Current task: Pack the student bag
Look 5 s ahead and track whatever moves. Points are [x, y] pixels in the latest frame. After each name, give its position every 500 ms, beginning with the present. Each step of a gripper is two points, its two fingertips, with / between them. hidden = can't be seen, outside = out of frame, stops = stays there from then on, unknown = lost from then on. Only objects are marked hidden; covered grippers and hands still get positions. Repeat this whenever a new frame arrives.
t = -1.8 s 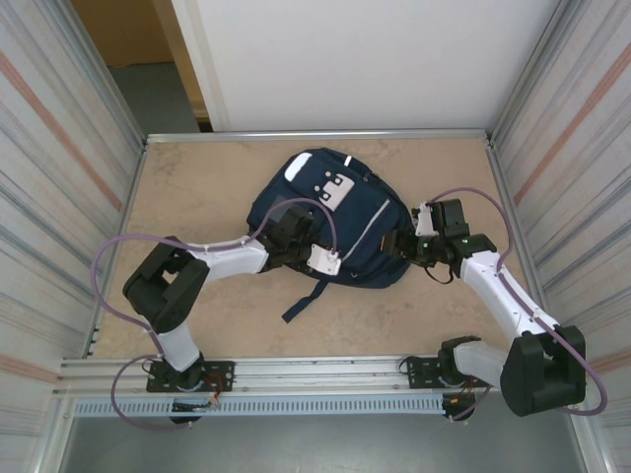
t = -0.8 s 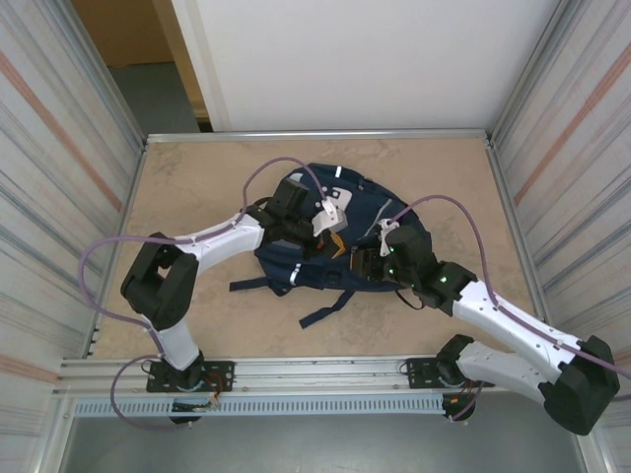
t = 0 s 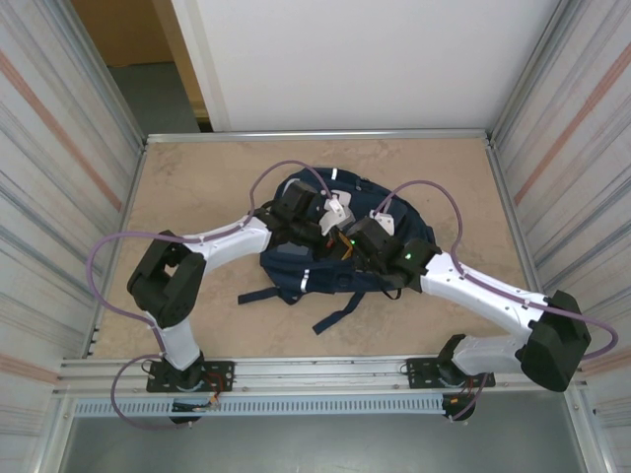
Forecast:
navy blue backpack: [343, 233] [343, 233] [337, 230] [327, 230] [301, 223] [298, 222] [298, 219] [295, 217] stops
robot's left gripper: [354, 252]/[354, 252] [353, 251]/[353, 251] [342, 253]/[342, 254] [325, 255]/[325, 255] [290, 255]/[290, 255] [309, 257]/[305, 271] [319, 257]/[318, 269] [320, 255]/[320, 255] [313, 250]/[313, 250] stops
robot's right gripper: [362, 251]/[368, 252] [367, 251]/[369, 252] [377, 249]/[379, 251] [380, 251]/[380, 252] [373, 254]/[373, 254] [367, 257]/[375, 261] [368, 253]/[376, 256] [356, 257]/[366, 260] [335, 253]/[346, 253] [321, 251]/[332, 252] [332, 249]/[334, 249]

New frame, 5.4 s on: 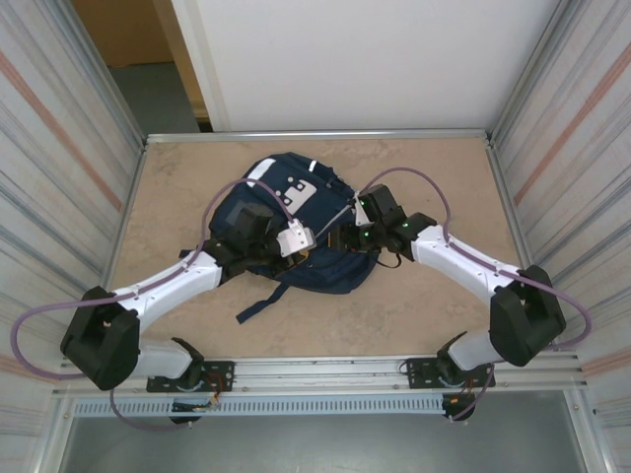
robot's left gripper: [308, 251]/[308, 251] [309, 253]/[309, 253] [309, 254]/[309, 255] [308, 255]/[308, 255] [299, 251]/[299, 252] [274, 230]/[274, 230] [227, 219]/[241, 216] [262, 248]/[275, 236] [258, 240]/[259, 239] [252, 237]/[252, 237] [259, 234]/[260, 233]
robot's right gripper: [333, 241]/[345, 242] [333, 242]/[345, 241] [333, 243]/[338, 242] [332, 247]/[332, 247] [344, 238]/[345, 237] [349, 228]/[349, 228] [322, 251]/[322, 251] [303, 260]/[303, 260] [292, 270]/[292, 270] [324, 253]/[324, 253] [331, 244]/[335, 242]

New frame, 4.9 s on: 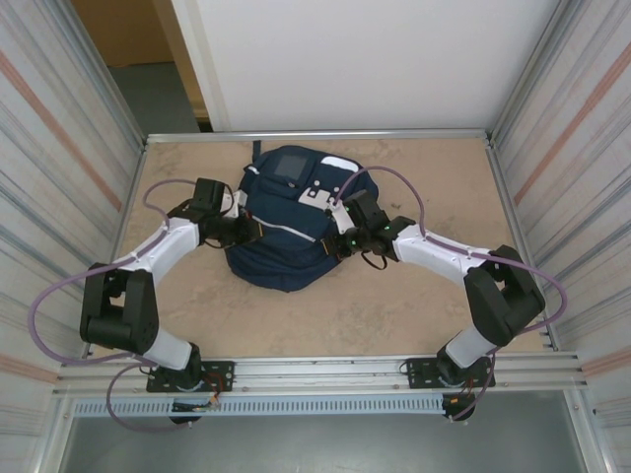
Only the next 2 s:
robot's left gripper: [259, 234]/[259, 233] [226, 211]/[254, 210] [195, 234]/[230, 239] [193, 225]/[226, 228] [200, 217]/[232, 222]
robot's right gripper: [330, 243]/[331, 243] [370, 225]/[404, 219] [429, 247]/[464, 253] [425, 220]/[459, 224] [430, 217]/[463, 223]

